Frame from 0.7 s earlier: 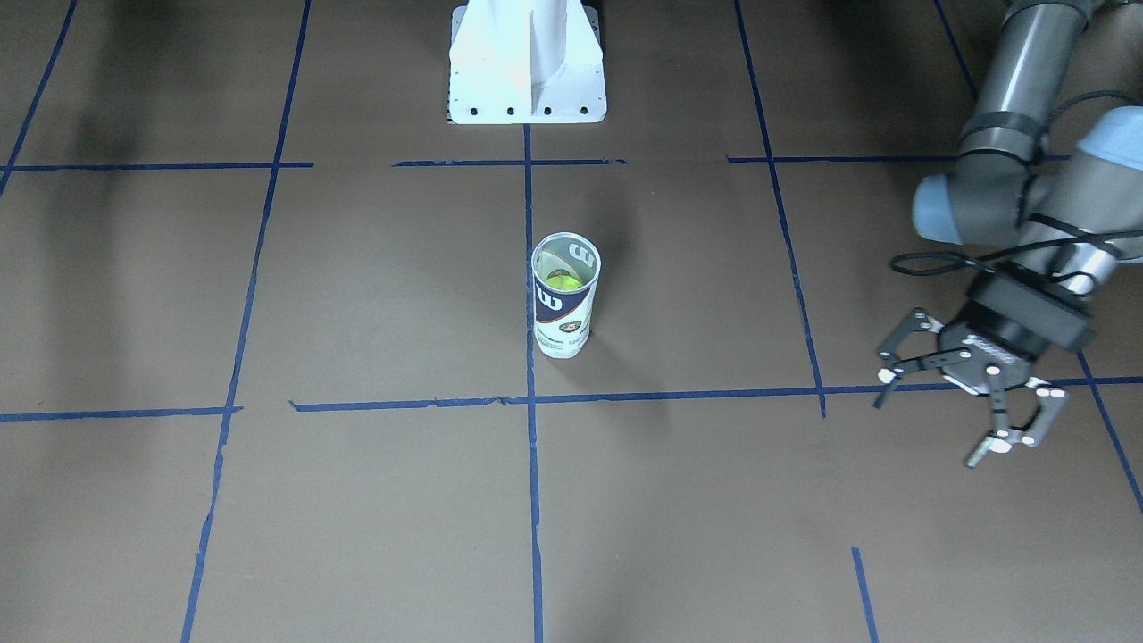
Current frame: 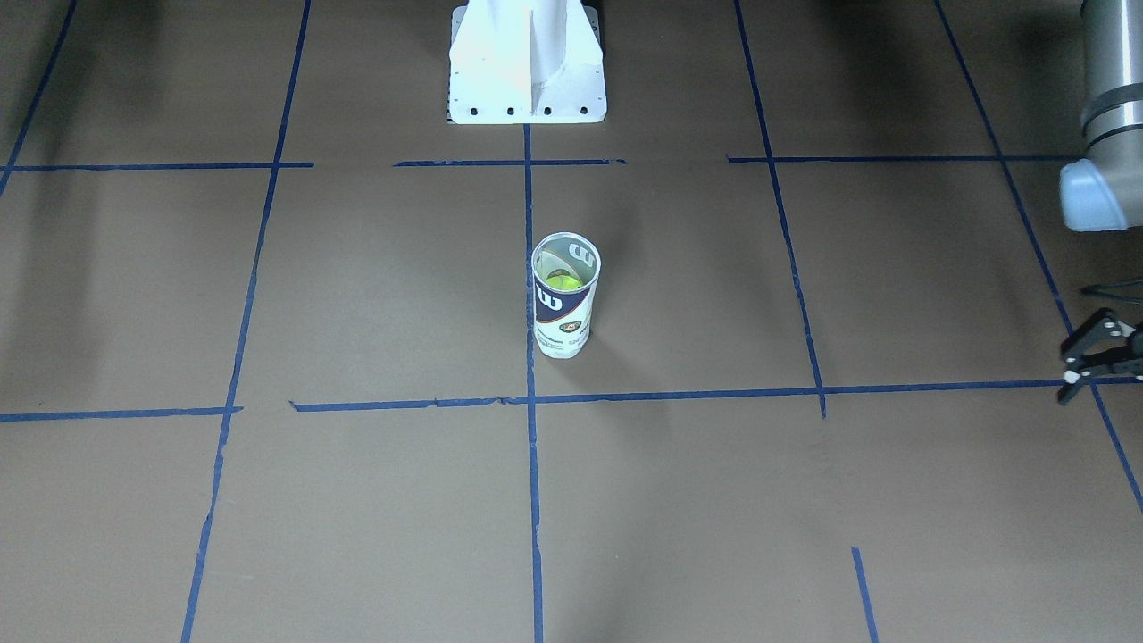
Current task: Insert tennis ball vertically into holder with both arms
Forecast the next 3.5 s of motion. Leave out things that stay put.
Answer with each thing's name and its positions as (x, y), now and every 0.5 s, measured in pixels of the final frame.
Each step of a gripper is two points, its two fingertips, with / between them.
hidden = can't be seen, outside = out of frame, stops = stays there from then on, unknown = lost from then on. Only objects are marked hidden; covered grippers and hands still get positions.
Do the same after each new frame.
robot's left gripper: outside/(1063, 408) outside/(1136, 363) outside outside outside outside outside outside

